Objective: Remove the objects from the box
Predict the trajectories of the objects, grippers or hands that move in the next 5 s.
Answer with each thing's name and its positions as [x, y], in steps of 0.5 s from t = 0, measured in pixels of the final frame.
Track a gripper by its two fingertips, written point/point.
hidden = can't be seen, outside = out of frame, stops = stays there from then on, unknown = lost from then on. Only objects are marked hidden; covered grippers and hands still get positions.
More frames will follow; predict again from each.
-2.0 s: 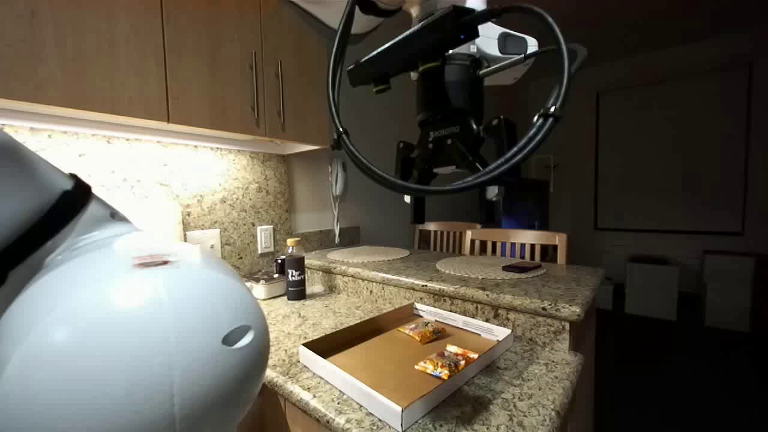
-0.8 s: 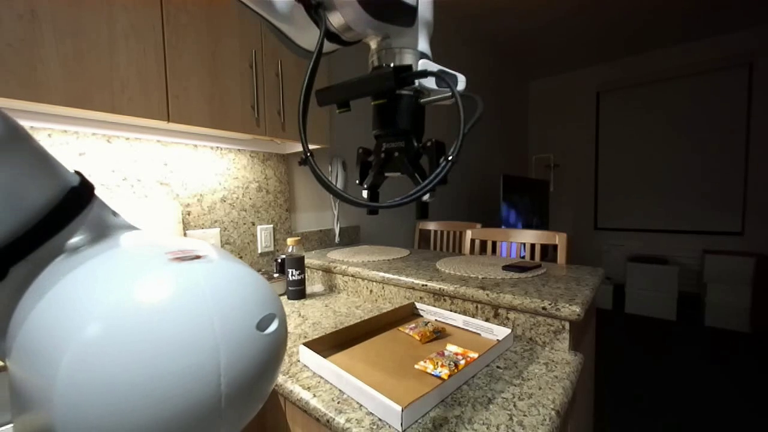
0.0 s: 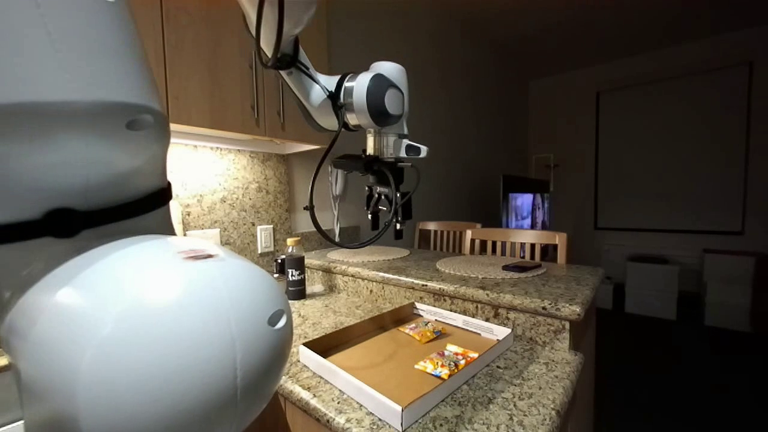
orange snack packet: [422, 330] [422, 330] [422, 330] [422, 330] [422, 330] [422, 330] [421, 331] [421, 330] [422, 329] [418, 313] [408, 290]
gripper: [398, 240]/[377, 231] [395, 249]/[378, 240] [401, 276]/[387, 265] [409, 303]/[404, 290] [441, 319]/[441, 305] [430, 327]/[431, 314] [435, 334]/[438, 322] [435, 336]/[437, 328] [439, 335]/[439, 333] [434, 321]/[434, 321] [417, 289]/[417, 289]

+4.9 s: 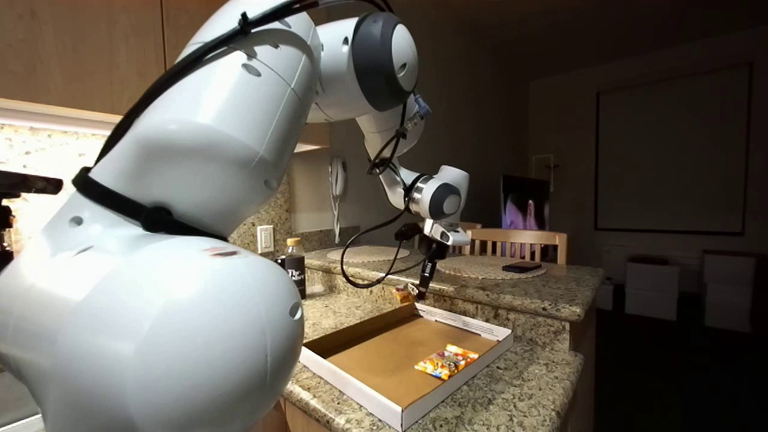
orange snack packet: [407, 294] [411, 280] [421, 270] [452, 278] stops
gripper: [421, 298]/[422, 298] [414, 278]/[414, 278] [435, 264]/[435, 263] [456, 225]/[454, 219] [452, 241]/[449, 227] [423, 264]/[422, 248] [432, 306]/[436, 291] [417, 345]/[422, 335] [411, 368]/[417, 359] [422, 367]/[428, 359] [430, 369]/[433, 366]

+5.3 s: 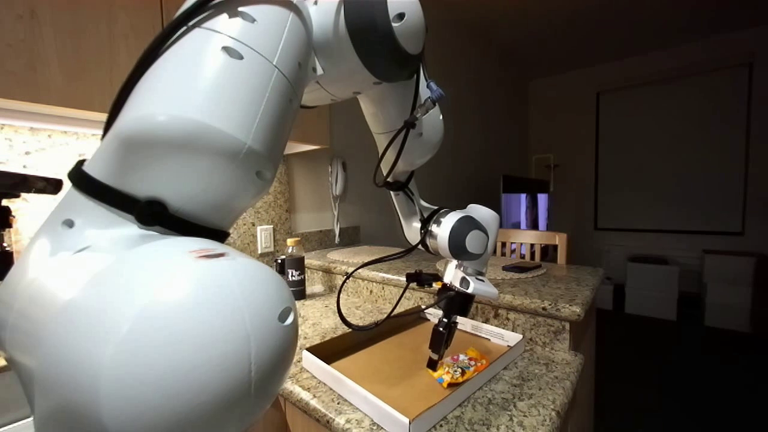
orange snack packet: [458, 367] [461, 367] [462, 367] [464, 369] [468, 371] [473, 375] [462, 362] [444, 330] [452, 283] [462, 247] [471, 245]
gripper: [432, 369]/[436, 366] [435, 369]/[438, 366] [430, 370]/[439, 362] [426, 375]/[439, 365] [431, 378]/[442, 370] [441, 381]/[446, 377] [433, 369]/[433, 368] [418, 339]/[419, 339] [429, 292]/[429, 292] [443, 255]/[443, 255] [451, 246]/[451, 245]

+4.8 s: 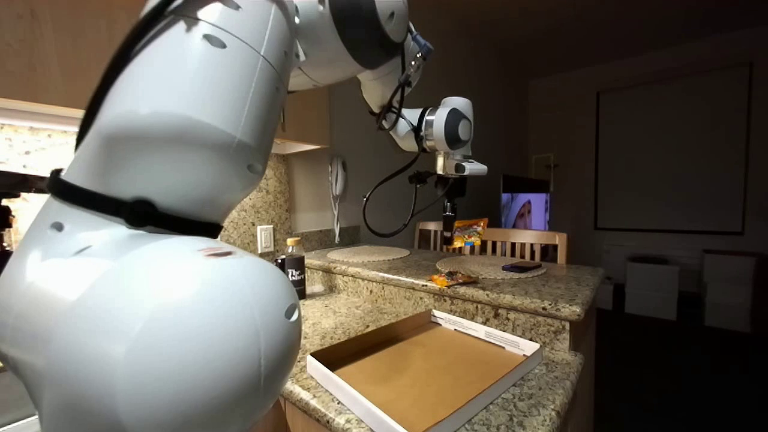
orange snack packet: [467, 233] [477, 263] [471, 302] [466, 319] stops
gripper: [448, 245]/[448, 245] [456, 249]/[456, 249] [462, 246]/[462, 243] [462, 241]/[462, 236] [436, 264]/[437, 258] [429, 299]/[437, 293] [434, 333]/[446, 324] [456, 315]/[468, 300] [456, 316]/[468, 300] [463, 318]/[474, 302] [461, 323]/[469, 309]

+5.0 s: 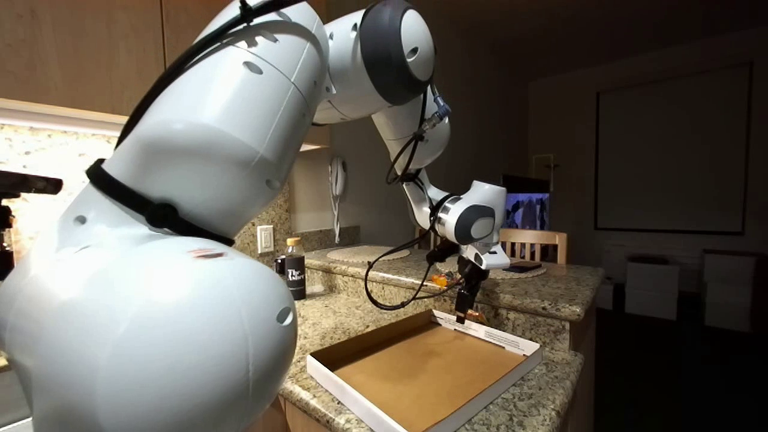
orange snack packet: [469, 320] [470, 321] [468, 317] [462, 297] [465, 253] [476, 261] [491, 267] [494, 271] [493, 279] stops
gripper: [461, 323]/[469, 309] [467, 320]/[470, 314] [469, 315]/[469, 315] [461, 288]/[461, 288] [463, 243]/[463, 242] [474, 251]/[474, 251] [488, 255]/[488, 253] [492, 262]/[493, 251] [491, 274]/[493, 257] [489, 287]/[493, 271] [490, 280]/[494, 265]

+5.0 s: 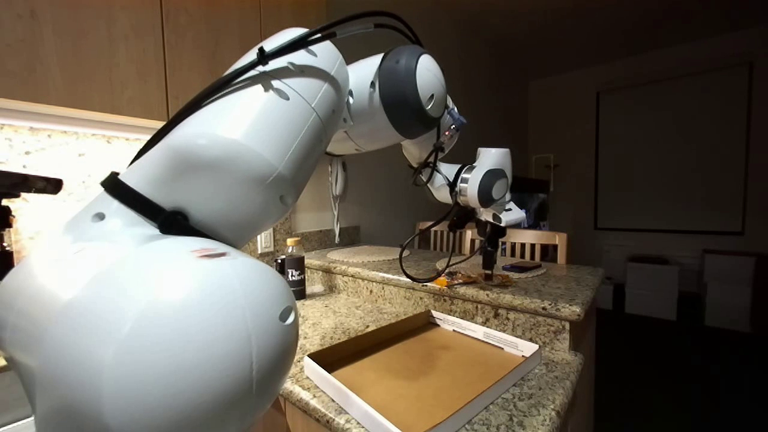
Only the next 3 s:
gripper: [490, 280]/[494, 265] [487, 273]/[491, 258] [473, 277]/[476, 264] [467, 280]/[471, 268] [436, 257]/[435, 251] [433, 246]/[422, 250] [433, 237]/[407, 250]

